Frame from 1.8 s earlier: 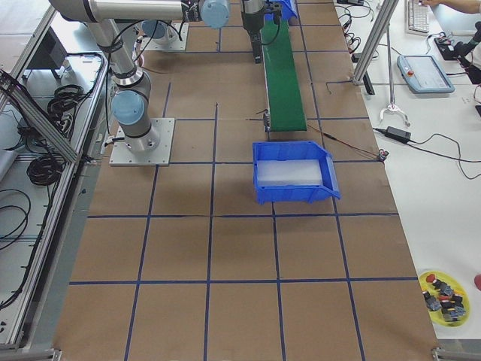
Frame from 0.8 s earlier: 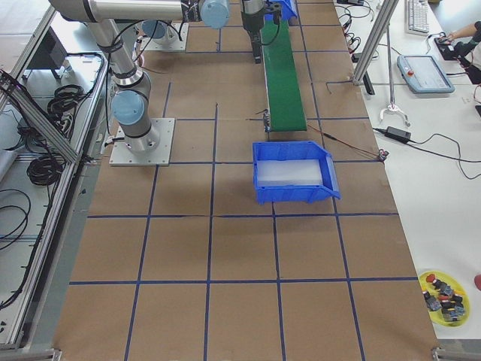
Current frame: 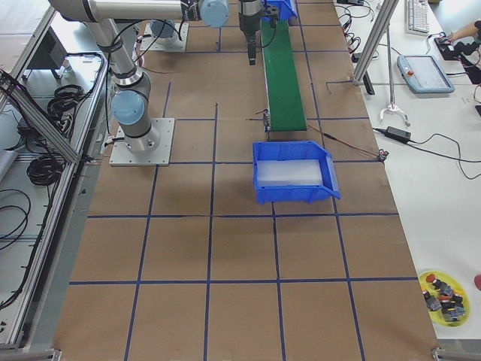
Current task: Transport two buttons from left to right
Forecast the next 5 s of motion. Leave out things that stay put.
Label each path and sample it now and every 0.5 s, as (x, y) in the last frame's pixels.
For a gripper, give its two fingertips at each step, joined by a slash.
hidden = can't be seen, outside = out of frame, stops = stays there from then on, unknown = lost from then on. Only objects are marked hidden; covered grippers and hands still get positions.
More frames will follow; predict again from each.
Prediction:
robot's left gripper: outside outside outside outside outside/(256, 5) (255, 4)/(256, 12) (254, 6)/(255, 13) (254, 9)/(254, 12) (256, 1)/(256, 4) outside outside

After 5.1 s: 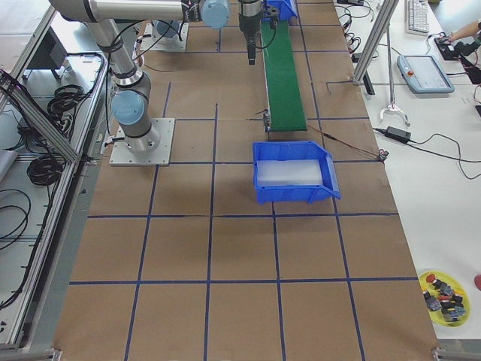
yellow-capped push button: hidden hidden hidden (280, 26) (280, 28) (280, 31) (280, 34) (280, 36) (280, 39) (281, 42) (281, 44)
robot's left gripper: outside (273, 1)/(274, 4) (276, 15)/(276, 19) (278, 25)/(278, 29) (279, 22)/(279, 29) (276, 4)/(277, 13) outside/(275, 1) outside outside outside outside/(273, 3)

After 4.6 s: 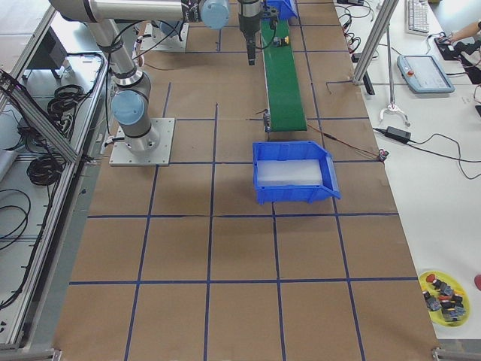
yellow-capped push button: (281, 42) (281, 45) (282, 48) (282, 50) (282, 52) (283, 55) (284, 59) (284, 61) (285, 64) (285, 67) (286, 70)
robot's left gripper: outside outside/(272, 4) (271, 2)/(270, 9) (270, 5)/(269, 12) (269, 7)/(269, 10) outside outside outside outside/(278, 3) (276, 10)/(277, 14) (275, 20)/(276, 24)

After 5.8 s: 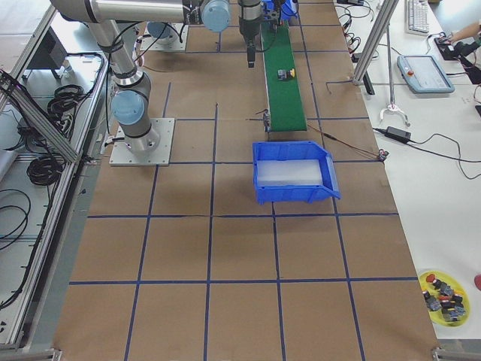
yellow-capped push button: (286, 74) (287, 78) (287, 82) (288, 85) (289, 87) (289, 90) (290, 94) (290, 97) (294, 103) (304, 116) (315, 129)
robot's left gripper: (275, 23)/(275, 27) (276, 15)/(278, 23) (270, 1)/(272, 10) outside/(259, 2) outside stops
robot's right gripper: (251, 53)/(251, 67) (251, 53)/(252, 68) (260, 58)/(261, 72) (268, 58)/(269, 73) (274, 72)/(275, 87) (289, 74)/(290, 89) (296, 79)/(296, 94) (294, 89)/(295, 103) (295, 97)/(296, 103) (307, 91)/(308, 96) (323, 118)/(325, 124)

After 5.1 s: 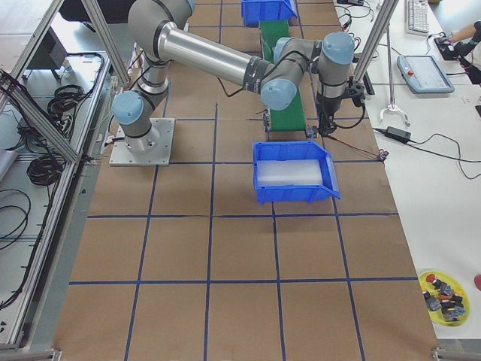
yellow-capped push button: (317, 132) (305, 146) (293, 161) (285, 170) (280, 173) stops
red-capped push button: hidden hidden (280, 58) (281, 59) (281, 62) (282, 64) (282, 66) (283, 69) (283, 71) (283, 74) (283, 76)
robot's right gripper: (323, 127)/(325, 133) (311, 154)/(313, 161) (294, 165)/(296, 172) (287, 170)/(288, 177) (281, 172)/(282, 179) (281, 167)/(283, 181) (289, 147)/(291, 164) (302, 107)/(305, 126) (300, 70)/(303, 87) (294, 57)/(295, 73) (292, 58)/(294, 73)

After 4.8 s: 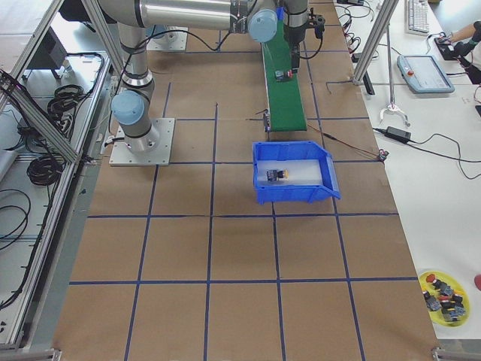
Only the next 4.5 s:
red-capped push button: (283, 75) (284, 79) (284, 82) (285, 84) (285, 88) (286, 91) (286, 94) (289, 93) (292, 92) (294, 90)
robot's right gripper: (292, 57)/(294, 73) (292, 59)/(293, 75) (292, 63)/(293, 78) (295, 74)/(296, 89) (297, 80)/(298, 95) (296, 78)/(296, 92) (293, 83)/(293, 97) (291, 89)/(291, 101) (292, 92)/(293, 98) (299, 87)/(300, 94)

